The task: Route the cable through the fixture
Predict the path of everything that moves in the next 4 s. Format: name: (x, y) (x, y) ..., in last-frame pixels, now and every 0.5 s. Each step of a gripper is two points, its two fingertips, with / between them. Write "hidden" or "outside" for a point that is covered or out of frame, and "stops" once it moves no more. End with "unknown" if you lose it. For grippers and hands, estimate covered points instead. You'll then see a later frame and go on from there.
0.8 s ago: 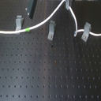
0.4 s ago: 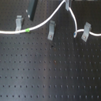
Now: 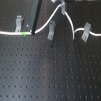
white cable with tape marks: (52, 25) (52, 27) (51, 25) (50, 25) (50, 25) (50, 26) (50, 27) (50, 28) (49, 29)
robot gripper: (63, 14)/(64, 12) (62, 18)/(63, 16) (55, 15)/(56, 12) (51, 15)/(52, 12) (50, 16)/(50, 13) (48, 17)/(48, 14) (47, 20)/(47, 17) (46, 23)/(47, 20) (45, 27)/(46, 24)

